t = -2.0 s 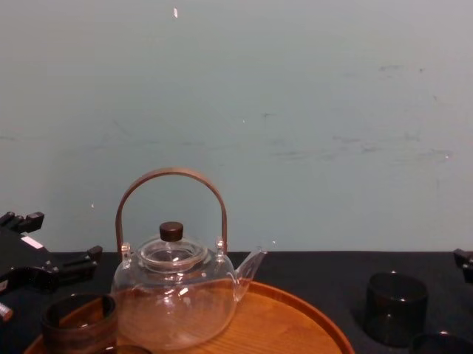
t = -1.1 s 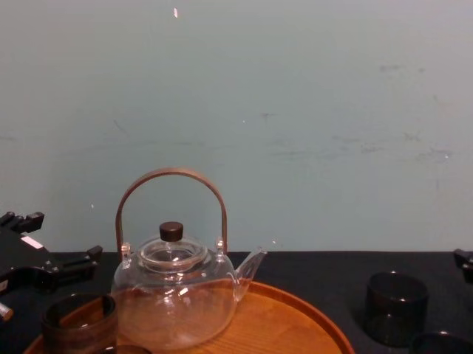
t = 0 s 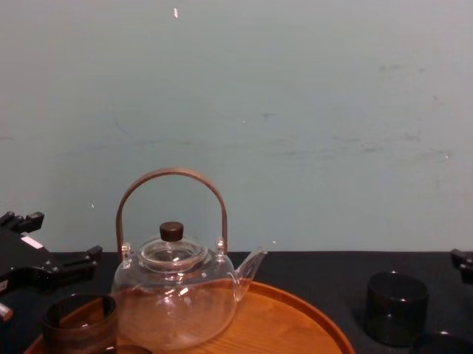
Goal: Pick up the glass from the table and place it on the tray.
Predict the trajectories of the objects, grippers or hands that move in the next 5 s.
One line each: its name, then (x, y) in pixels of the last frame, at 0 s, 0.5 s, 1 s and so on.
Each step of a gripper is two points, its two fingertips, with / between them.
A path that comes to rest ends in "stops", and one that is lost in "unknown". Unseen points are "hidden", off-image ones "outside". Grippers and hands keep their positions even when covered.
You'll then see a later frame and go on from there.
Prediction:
right gripper: (453, 257)/(472, 230) (464, 257)/(472, 232) (456, 283)/(472, 257) (448, 309)/(472, 282) (441, 334)/(472, 307) (438, 353)/(472, 328) outside outside outside outside outside

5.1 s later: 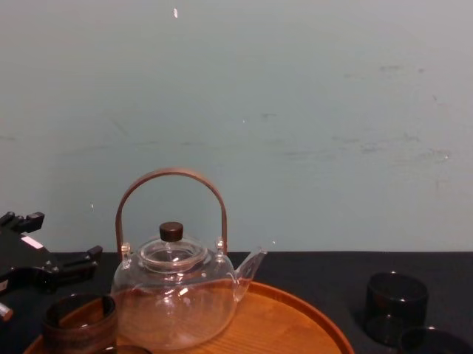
dark tinted glass: (434, 347) (434, 347) (431, 342) (408, 330) (354, 328) (294, 338) (260, 343) (241, 347) (231, 351) stops
right gripper: outside outside (398, 353)/(440, 347) (368, 350)/(414, 316) (315, 349)/(359, 315) (257, 353)/(300, 330) (225, 353)/(267, 341) (207, 353)/(249, 349) (198, 353)/(241, 353) stops

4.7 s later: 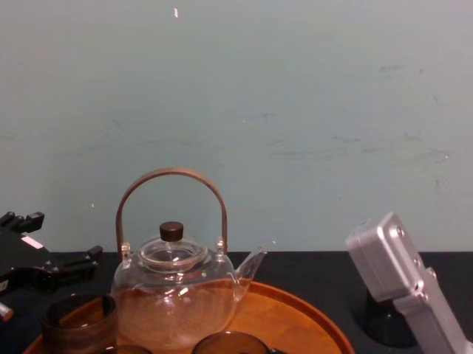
right gripper: (198, 353)/(241, 353) (195, 353)/(243, 353) (209, 348)/(259, 306) (270, 328)/(318, 278) (368, 320)/(413, 281) (440, 313)/(472, 285) (431, 305)/(468, 283) (403, 305)/(450, 284) (382, 309)/(428, 286) (367, 312)/(410, 289) (365, 312)/(407, 290)

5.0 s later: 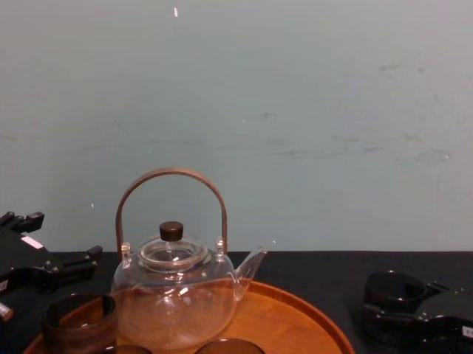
dark tinted glass: (394, 308) (394, 308) (394, 308) (395, 302) (386, 284) (366, 276) (342, 275) (314, 286) (296, 296) (292, 303) (289, 309)
right gripper: (365, 312)/(407, 290) (366, 311)/(406, 290) (366, 311)/(406, 290) (368, 305)/(407, 284) (359, 287)/(399, 265) (338, 280)/(378, 255) (313, 280)/(353, 252) (286, 293)/(326, 264) (269, 303)/(307, 273) (266, 311)/(304, 280) (262, 318)/(300, 286)

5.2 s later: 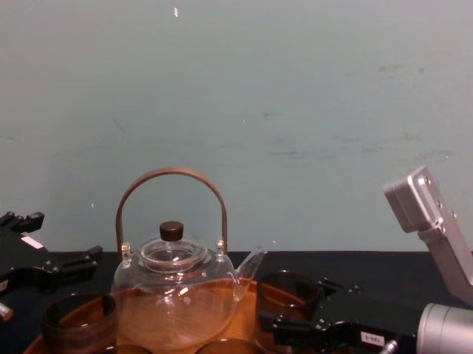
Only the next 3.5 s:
right gripper: (261, 322)/(299, 289) (262, 322)/(299, 289) (261, 322)/(302, 288) (264, 303)/(305, 267) (268, 284)/(309, 247) (319, 277)/(362, 243) (370, 271)/(415, 240) (421, 264)/(468, 236)

